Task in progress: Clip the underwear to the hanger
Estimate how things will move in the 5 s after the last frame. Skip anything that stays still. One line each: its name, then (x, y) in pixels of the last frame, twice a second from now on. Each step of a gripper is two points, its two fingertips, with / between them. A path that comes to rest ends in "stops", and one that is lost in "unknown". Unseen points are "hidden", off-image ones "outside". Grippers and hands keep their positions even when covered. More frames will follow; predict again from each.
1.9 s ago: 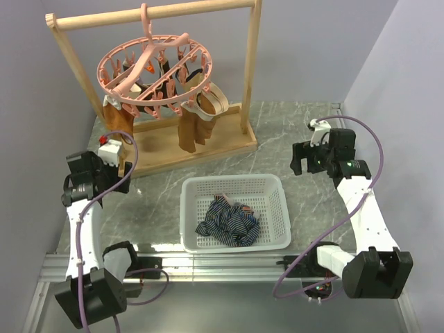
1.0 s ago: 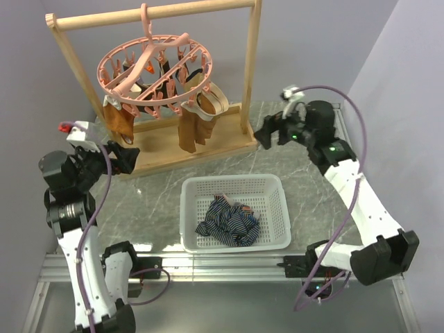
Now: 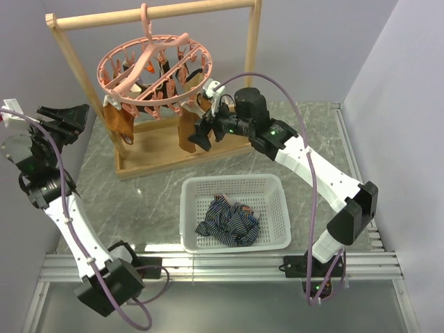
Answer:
robot's left gripper: (78, 113)/(86, 105) (83, 106)/(90, 101) (99, 104)/(105, 101) (100, 100)/(105, 97) (103, 100)/(108, 97) (105, 97)/(108, 95) (107, 94)/(109, 93) (113, 93)/(113, 93) (116, 99)/(116, 99) (121, 105)/(121, 105) (122, 106)/(122, 106)
robot's right gripper: (188, 138)/(202, 118) (179, 146)/(193, 128) (178, 140)/(194, 122) (169, 138)/(186, 118) (158, 142)/(176, 121) (148, 141)/(167, 118) (145, 143)/(164, 120) (140, 140)/(159, 119) (137, 140)/(155, 120) (132, 138)/(147, 120) (128, 132)/(143, 114)

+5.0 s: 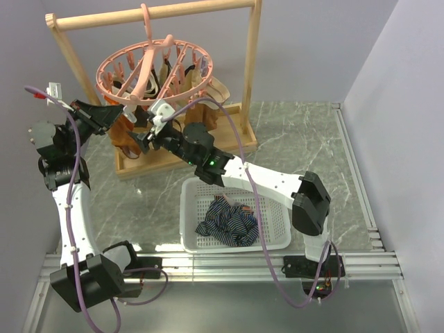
robot's left gripper: (122, 106)/(123, 106) (124, 106)/(124, 106) (126, 107)/(126, 107) (127, 107)/(127, 107) (125, 112)/(129, 109) (120, 112)/(125, 111) (127, 112)/(132, 111) (129, 110)/(133, 109) stops
robot's right gripper: (127, 131)/(142, 113) (127, 125)/(137, 112) (130, 122)/(135, 116) (129, 116)/(132, 113) (130, 115)/(133, 111) (131, 116)/(134, 112) (131, 116)/(134, 112) (131, 117)/(134, 113) (129, 129)/(140, 113) (170, 157)/(181, 138) (213, 193)/(218, 180)

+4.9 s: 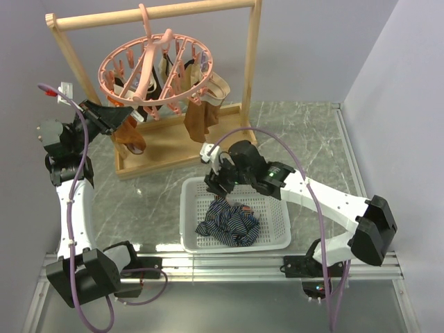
navy striped underwear: (229, 223) (229, 222) (228, 220) (228, 217) (226, 207) (225, 198) (224, 198) (222, 206) (219, 209) stops
robot's right gripper: (207, 189)/(213, 176) (224, 207)/(231, 196) (219, 207)/(226, 199) (221, 201)/(231, 191) (220, 201)/(221, 200) (226, 175)/(226, 175) (212, 180)/(212, 180) (208, 192)/(208, 188) (213, 208)/(213, 189) (216, 216)/(210, 198) (211, 211)/(206, 200)

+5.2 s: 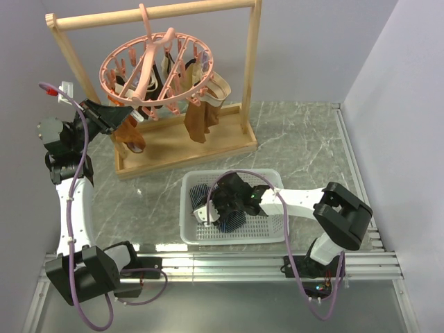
navy striped underwear: (219, 208) (218, 205) (211, 194) (195, 173) (188, 165) (182, 158) (180, 155) stops
robot's right gripper: (212, 210)/(206, 198) (205, 192)/(205, 192) (199, 173)/(199, 173) (184, 145)/(184, 145) (176, 130)/(176, 130) (172, 126)/(172, 126) (169, 125)/(169, 125) (168, 126)/(168, 126) (170, 128)/(170, 128) (173, 127)/(173, 127) (172, 124)/(172, 124)

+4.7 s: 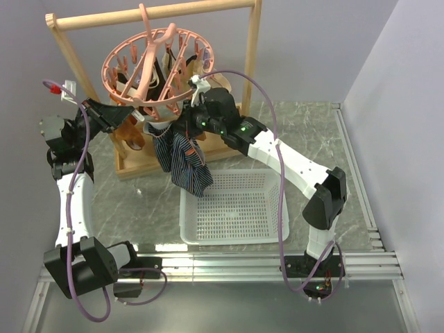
navy striped underwear: (180, 155) (179, 154) (180, 153) (181, 153) (180, 152) (180, 151) (179, 150) (178, 148) (176, 147) (174, 147) (171, 145)
robot's right gripper: (173, 126)/(173, 126) (171, 124)/(171, 124) (173, 123)/(173, 123) (174, 123)/(174, 123) (172, 122)/(172, 122) (171, 121)/(171, 121) (170, 122)/(170, 122) (169, 120)/(169, 120) (165, 120)/(165, 120) (163, 121)/(163, 121) (159, 116)/(159, 116)

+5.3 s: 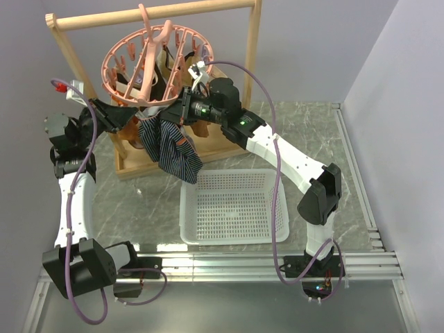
navy striped underwear: (169, 144) (169, 144) (169, 144) (167, 148) (160, 152) (151, 153) stops
pink round clip hanger: (157, 66) (154, 67) (150, 69) (147, 66) (149, 62) (155, 65) (158, 68) (155, 67) (157, 67) stops
robot's left gripper: (134, 108)/(137, 108) (132, 107)/(136, 107) (124, 107)/(132, 105) (109, 114)/(119, 111) (119, 129)/(127, 127) (121, 130)/(130, 129) (158, 136)/(167, 145) (174, 120)/(185, 129) (174, 113)/(184, 121) (175, 111)/(183, 116) (179, 110)/(180, 111)
robot's right gripper: (159, 116)/(159, 116) (159, 116)/(159, 116) (159, 116)/(159, 116) (158, 120)/(158, 120) (161, 140)/(165, 140) (166, 143)/(172, 141) (202, 123)/(208, 119) (207, 116)/(218, 108) (203, 110)/(214, 102) (198, 108)/(208, 101) (194, 104)/(202, 99)

